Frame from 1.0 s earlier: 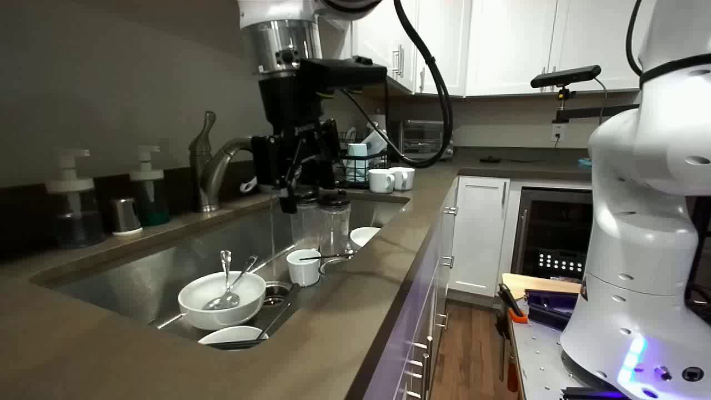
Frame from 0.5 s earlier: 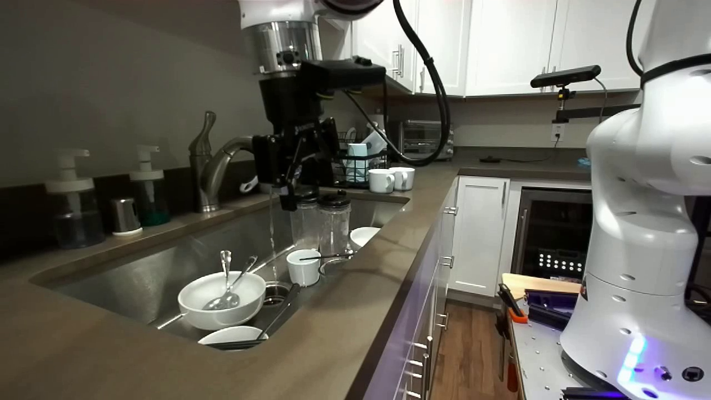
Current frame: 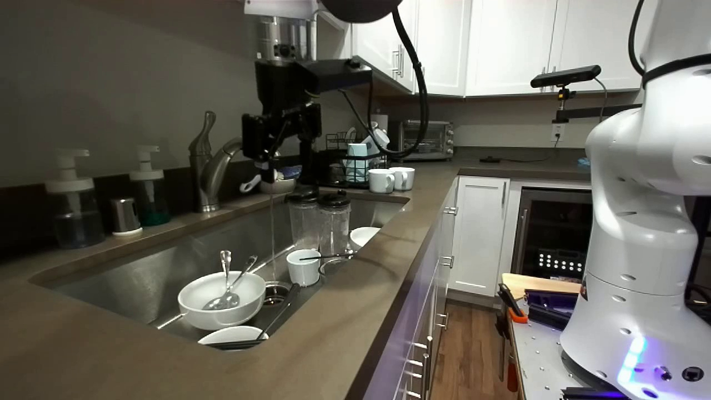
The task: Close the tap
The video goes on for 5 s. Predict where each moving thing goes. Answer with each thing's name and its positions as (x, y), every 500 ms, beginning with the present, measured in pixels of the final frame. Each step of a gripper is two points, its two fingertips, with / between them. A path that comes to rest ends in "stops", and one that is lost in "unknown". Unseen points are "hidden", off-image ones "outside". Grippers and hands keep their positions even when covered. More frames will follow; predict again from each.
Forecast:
gripper: (304, 163)/(269, 180) (281, 121)/(248, 135) (263, 81)/(229, 91) (253, 79)/(218, 87) (231, 74)/(188, 71) (225, 63)/(182, 46) (209, 98)/(174, 84) (192, 88)/(178, 82) (196, 82)/(195, 82) (197, 89)/(197, 89) (198, 101)/(198, 101)

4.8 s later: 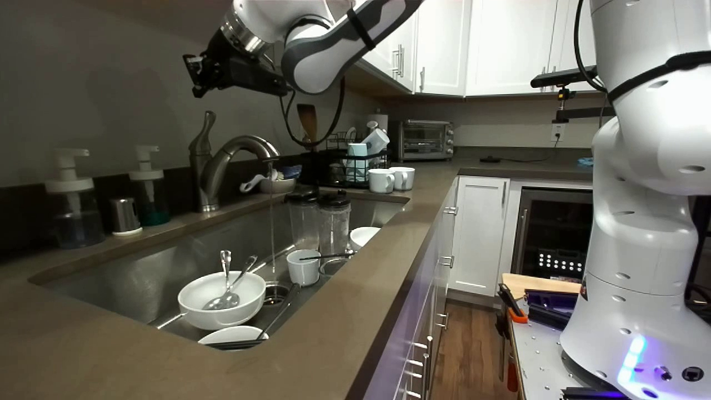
gripper: (197, 95)/(196, 95) (201, 107)/(200, 107) (203, 110)/(203, 110) (204, 112)/(204, 112) (204, 113)/(204, 113) (210, 117)/(210, 117) (217, 113)/(217, 113) (225, 113)/(224, 113) (238, 112)/(237, 111) (251, 93)/(251, 93) (259, 69)/(259, 69)

